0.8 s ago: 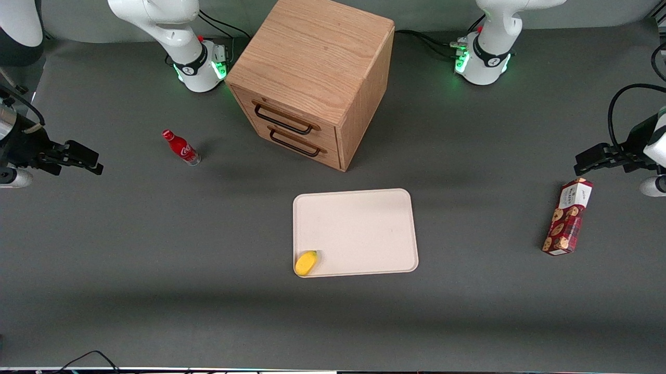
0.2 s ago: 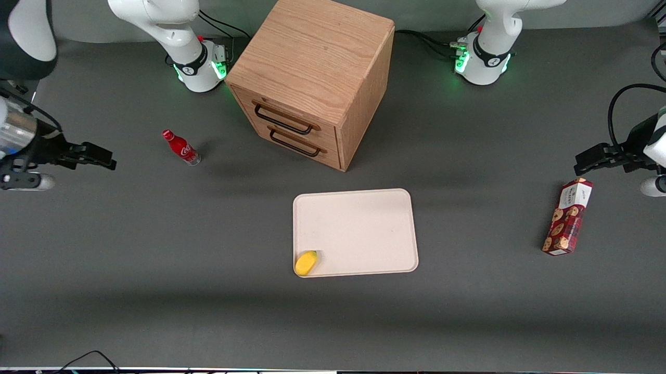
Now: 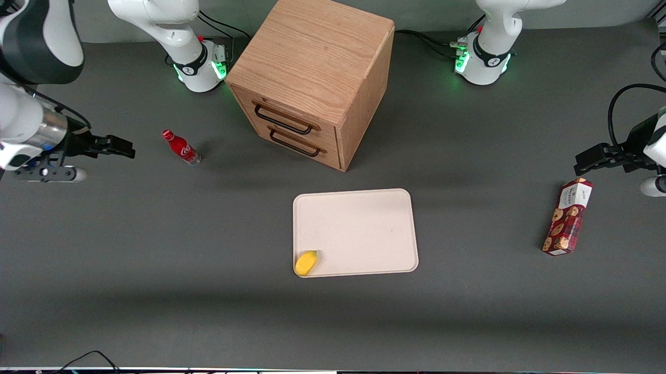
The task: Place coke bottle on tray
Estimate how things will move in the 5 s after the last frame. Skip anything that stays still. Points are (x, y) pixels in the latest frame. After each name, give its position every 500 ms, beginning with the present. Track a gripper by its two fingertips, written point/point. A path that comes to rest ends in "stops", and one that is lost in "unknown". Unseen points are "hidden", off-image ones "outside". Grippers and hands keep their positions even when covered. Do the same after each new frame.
red coke bottle: (182, 149) (182, 149) (182, 149) (182, 149) (182, 149) (180, 149) (161, 157) (159, 172) (190, 194) (245, 209) (299, 223)
gripper: (99, 155)/(133, 155) (134, 143)/(165, 143) (161, 139)/(189, 140) (160, 137)/(188, 138) (162, 137)/(184, 138) (169, 138)/(179, 139) (155, 147)/(165, 148) (126, 151)/(139, 153) (178, 182)/(191, 185) (258, 183)/(271, 187) (289, 210)/(300, 214)

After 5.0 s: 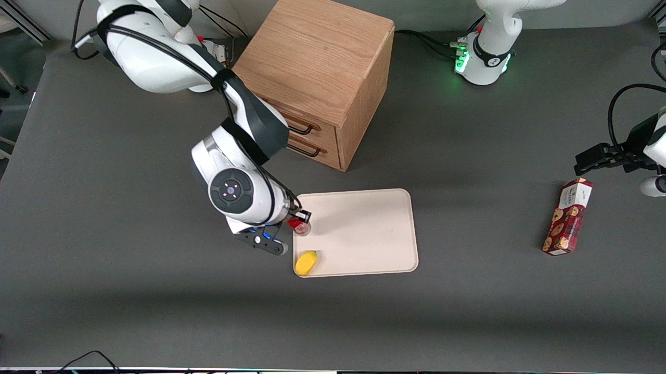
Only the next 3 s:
gripper: (289, 209)/(300, 213) (298, 214)/(308, 218) (294, 214)/(309, 219) (273, 218)/(303, 229) (202, 218)/(237, 225) (124, 200)/(161, 201) (65, 167)/(104, 165)

